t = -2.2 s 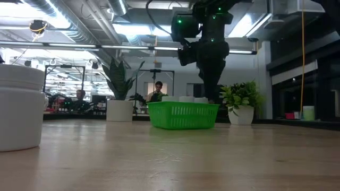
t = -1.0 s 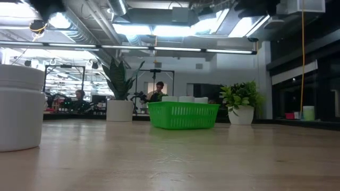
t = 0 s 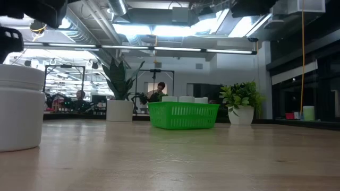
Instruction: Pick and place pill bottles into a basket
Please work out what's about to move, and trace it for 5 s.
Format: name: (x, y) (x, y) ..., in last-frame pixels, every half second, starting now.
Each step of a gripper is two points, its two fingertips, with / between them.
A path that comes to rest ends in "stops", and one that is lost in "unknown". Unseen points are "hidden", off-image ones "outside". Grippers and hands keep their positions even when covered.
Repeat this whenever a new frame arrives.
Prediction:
white pill bottle: hidden hidden hidden (42, 80) (108, 77) (137, 78) (160, 80) (178, 85) (177, 94) (174, 102) (173, 106)
robot's left gripper: outside outside outside (42, 81)/(34, 75) (110, 70)/(108, 67) (134, 76)/(132, 75) (172, 72)/(171, 70) (177, 80)/(175, 78) (173, 85)/(171, 84) (174, 91)/(172, 90) (173, 97)/(171, 96)
robot's right gripper: (230, 11)/(232, 16) (230, 10)/(232, 15) (230, 10)/(232, 15) (230, 9)/(232, 15) (230, 7)/(231, 15) (229, 8)/(231, 16) (221, 18)/(223, 25) (237, 14)/(240, 20) (243, 8)/(246, 15) stops

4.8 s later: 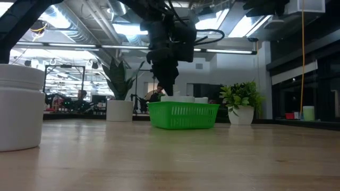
robot's left gripper: (173, 96)/(171, 95) (173, 97)/(171, 95) (172, 95)/(171, 94) (158, 48)/(160, 46) outside outside outside (44, 5)/outside (65, 33)/(53, 22) (65, 36)/(55, 28) (75, 38)/(67, 30)
robot's right gripper: (243, 8)/(246, 15) (243, 8)/(246, 15) (243, 9)/(246, 15) (239, 5)/(236, 11) outside outside outside outside outside outside outside

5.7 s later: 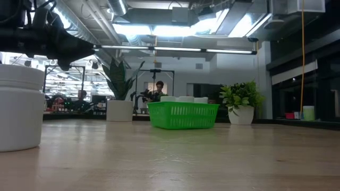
robot's left gripper: (95, 52)/(94, 47) (94, 49)/(92, 47) (92, 46)/(88, 44) (92, 49)/(88, 47) (92, 63)/(87, 62) (91, 36)/(86, 34) stops
robot's right gripper: outside outside outside outside outside outside outside outside outside outside/(64, 31) (2, 25)/(66, 74)

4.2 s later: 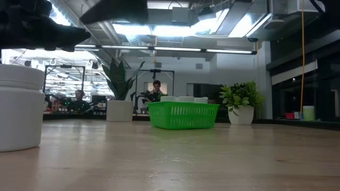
white pill bottle: (13, 108) (13, 108) (13, 108) (13, 108) (13, 108) (9, 107) (44, 88) (99, 61) (154, 33) (163, 48) (164, 69)
robot's right gripper: outside/(81, 18) outside/(62, 54) outside/(54, 66) outside/(33, 74) outside/(33, 91) outside/(24, 86) (3, 71)/(31, 85) (82, 24)/(95, 35) (149, 9)/(155, 15) (156, 38)/(159, 40) (156, 57)/(159, 58)

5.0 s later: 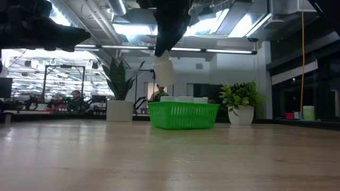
white pill bottle: (164, 68) (163, 75) (163, 81) (165, 86) (164, 95) (160, 96) (156, 94) (158, 89) (162, 83) (163, 92) (164, 101)
green plastic basket: (183, 115) (183, 115) (183, 115) (182, 115) (180, 115) stops
robot's right gripper: (157, 56)/(160, 58) (156, 65)/(159, 66) (155, 65)/(158, 66) (157, 76)/(160, 77) (158, 87)/(162, 86) (151, 85)/(156, 86) (146, 84)/(152, 85) (162, 71)/(167, 74) (157, 66)/(162, 72) (160, 76)/(165, 80) (160, 82)/(166, 87)

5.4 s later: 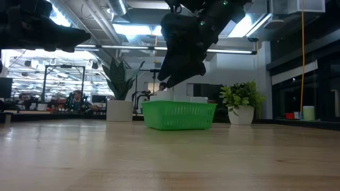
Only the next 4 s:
robot's right gripper: (158, 80)/(165, 86) (142, 35)/(151, 50) outside outside/(245, 0) (275, 34)/(262, 47) (282, 29)/(269, 41) (276, 41)/(266, 49) stops

